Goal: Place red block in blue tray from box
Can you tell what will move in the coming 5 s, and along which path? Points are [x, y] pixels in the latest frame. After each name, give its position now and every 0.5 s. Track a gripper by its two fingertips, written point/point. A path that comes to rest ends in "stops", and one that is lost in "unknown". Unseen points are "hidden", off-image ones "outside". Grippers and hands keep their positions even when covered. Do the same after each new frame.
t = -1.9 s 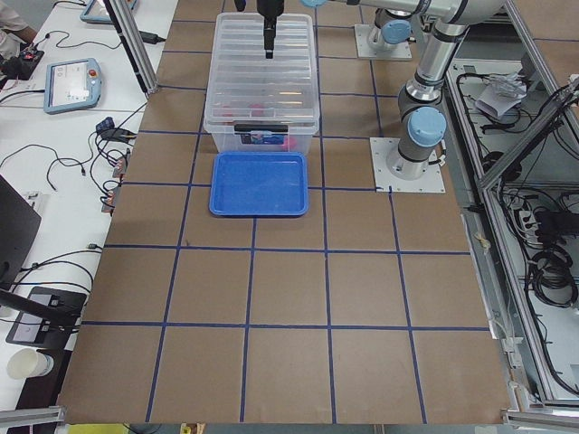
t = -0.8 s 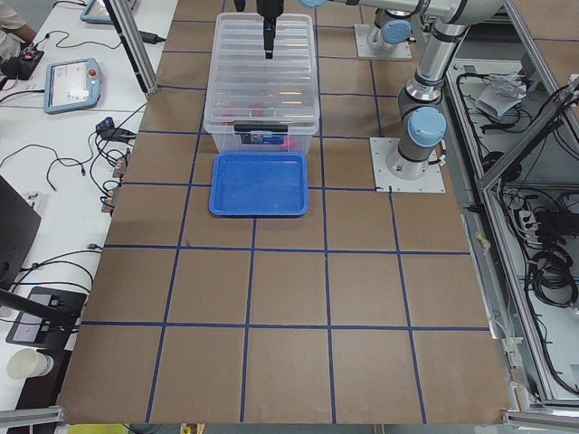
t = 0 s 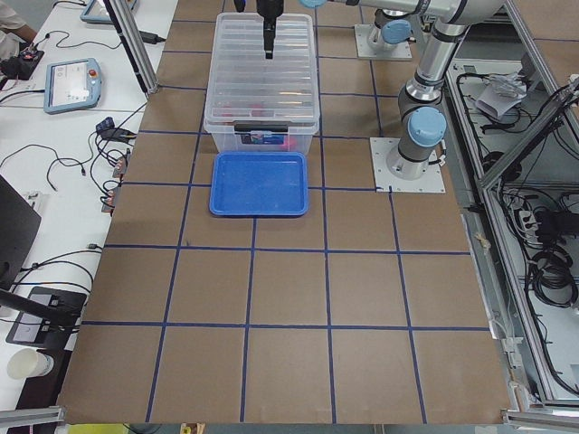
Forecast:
clear plastic box lid: [263, 67] [263, 67] [263, 67] [264, 62] [264, 52] [264, 43] [265, 36] stops
robot's left gripper: [269, 60]/[270, 42] [269, 61]/[270, 43] [269, 61]/[270, 43] [269, 61]/[270, 43] [269, 61]/[270, 43] [268, 59]/[269, 41] [264, 62]/[265, 45] [253, 86]/[254, 69] [255, 109]/[257, 93] [258, 117]/[259, 101] [259, 123]/[260, 107]
robot's right gripper: [268, 7]/outside [263, 14]/[265, 2] [259, 20]/[261, 8] [259, 18]/[262, 7] [259, 11]/outside [259, 5]/outside outside outside outside outside outside

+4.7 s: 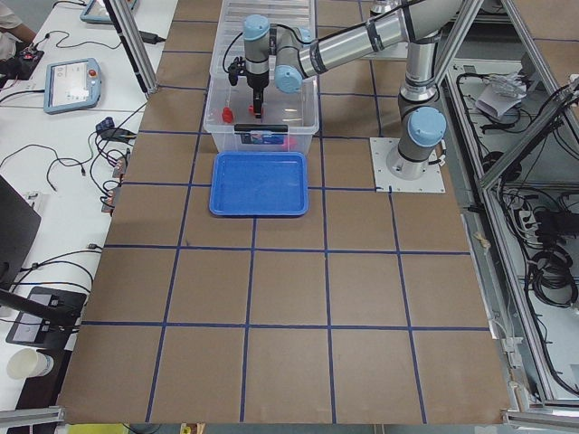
red block: hidden hidden hidden hidden hidden hidden [254, 114] [253, 109] [254, 118] [256, 128] [257, 142]
robot's left gripper: [258, 119]/[260, 103] [260, 126]/[261, 110] [260, 133]/[262, 117] [259, 136]/[262, 121] [259, 142]/[261, 127] [257, 134]/[258, 128] [253, 122]/[254, 116] [253, 105]/[254, 98] [255, 103]/[255, 96] [257, 139]/[257, 130] [258, 169]/[258, 160]

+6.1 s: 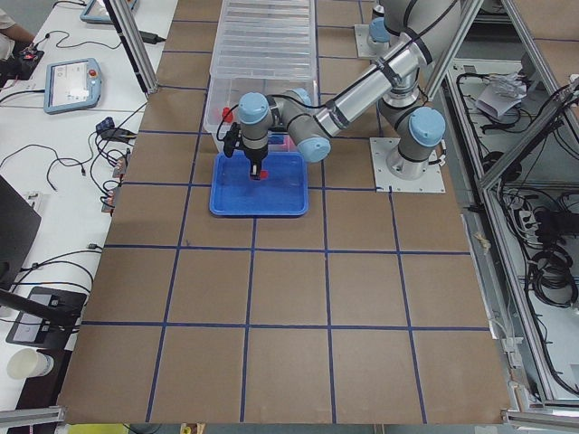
clear plastic box lid: [265, 32] [265, 32] [265, 32] [265, 32] [265, 32] [265, 32] [265, 37] [264, 42] [264, 50] [263, 58] [263, 64]
robot's left gripper: [256, 177]/[257, 169] [251, 175]/[254, 158] [255, 150]/[259, 130] [254, 96]/[257, 79] [260, 72]/[263, 55] [269, 78]/[269, 60] [263, 66]/[263, 47] [269, 75]/[269, 56] stops
robot's right gripper: outside outside outside outside outside outside outside [267, 0]/outside [266, 11]/outside [267, 15]/[269, 1] [267, 16]/[269, 3]

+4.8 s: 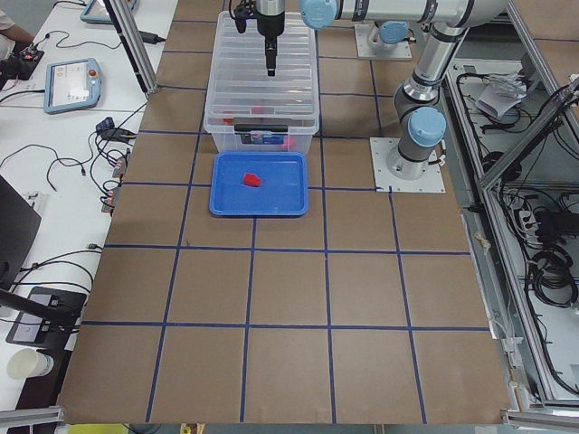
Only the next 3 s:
robot's right gripper: [267, 16]/[269, 3] [267, 17]/[269, 4] [267, 17]/[269, 5] [267, 17]/[269, 5] [267, 17]/[268, 4] outside outside

